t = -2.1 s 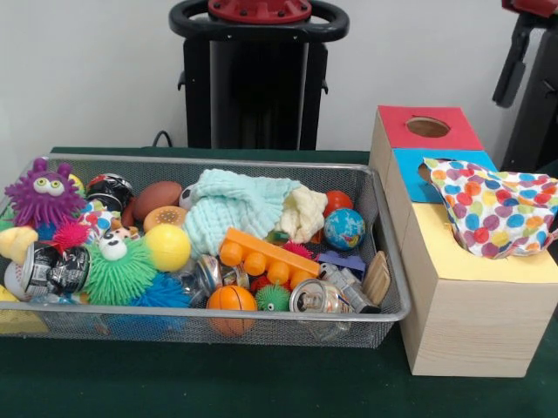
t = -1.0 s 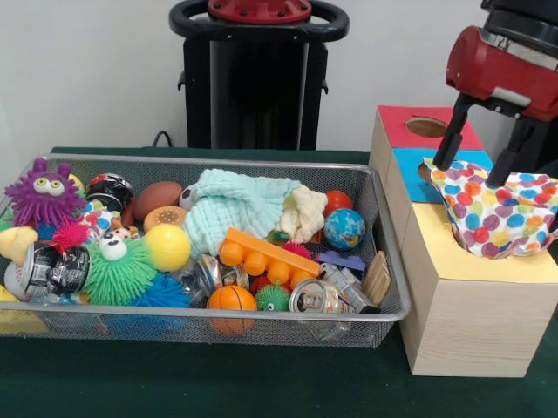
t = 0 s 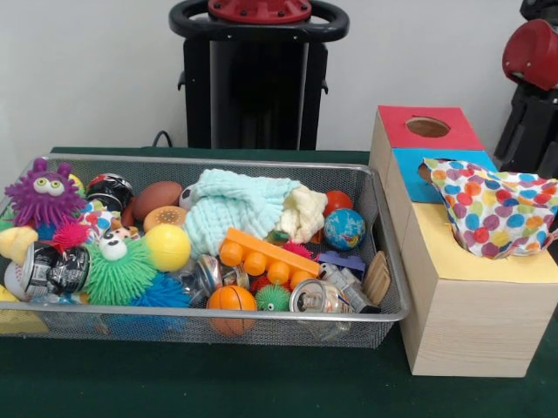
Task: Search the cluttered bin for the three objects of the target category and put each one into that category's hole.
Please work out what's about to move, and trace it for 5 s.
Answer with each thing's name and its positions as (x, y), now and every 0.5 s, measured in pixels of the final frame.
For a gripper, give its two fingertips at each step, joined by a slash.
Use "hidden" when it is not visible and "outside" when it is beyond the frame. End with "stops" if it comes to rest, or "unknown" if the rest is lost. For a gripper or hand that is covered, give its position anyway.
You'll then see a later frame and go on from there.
gripper: (531, 170)/(502, 157) (497, 177)/(461, 166) (459, 192)/(423, 181) (466, 198)/(434, 187) (447, 226)/(417, 216) (449, 252)/(419, 242) (450, 253)/(421, 243) (469, 239)/(435, 230) (471, 157)/(432, 144) (495, 106)/(453, 90) (465, 123)/(425, 106)

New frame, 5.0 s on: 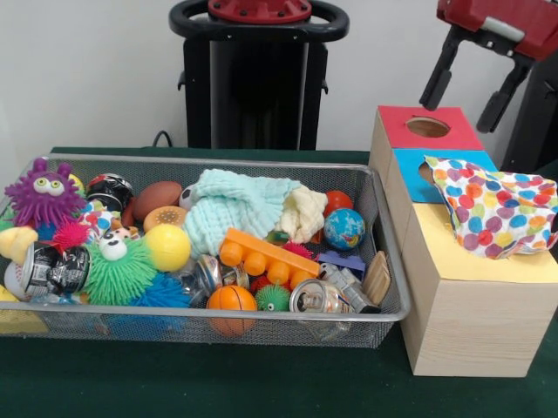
gripper: (464, 124)/(424, 107) (447, 131)/(409, 113) (507, 29)/(468, 6) outside (545, 16)/(504, 4) (511, 75)/(473, 62) (512, 101)/(476, 87) (533, 99)/(498, 86) (530, 95)/(495, 82) (506, 95)/(470, 82) (538, 24)/(501, 14)

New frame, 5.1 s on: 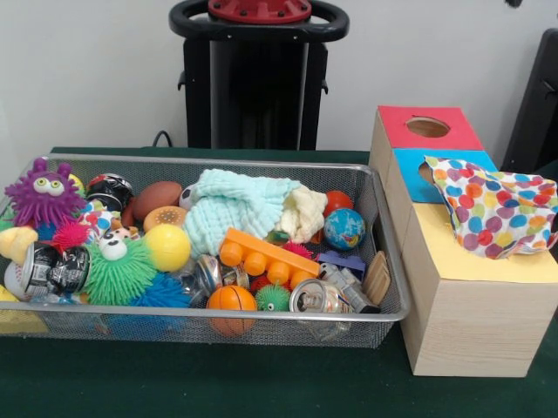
gripper: (552, 9)/outside outside (520, 15)/(483, 5) (463, 50)/(424, 38) (452, 64)/(408, 51) (402, 46)/(357, 32) (329, 24)/(286, 10) (338, 34)/(295, 20) (340, 66)/(297, 52) (334, 114)/(293, 101) (335, 142)/(296, 130)

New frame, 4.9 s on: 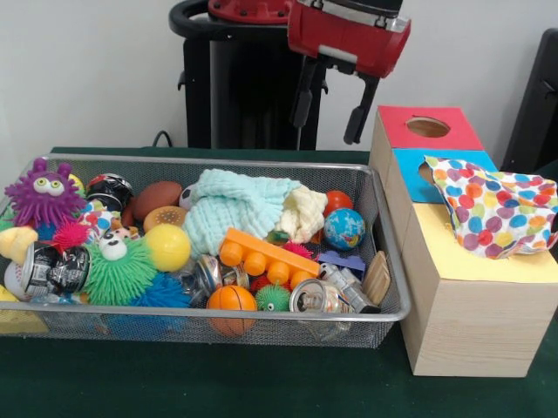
gripper: (334, 136)/(294, 124) (340, 157)/(301, 146) (329, 165)/(289, 155) (308, 166)/(268, 156) (307, 164)/(267, 155) (313, 160)/(272, 151) (299, 162)/(259, 153) (307, 162)/(266, 154) (305, 132)/(264, 125) (280, 102)/(237, 97) (200, 44)/(161, 38)

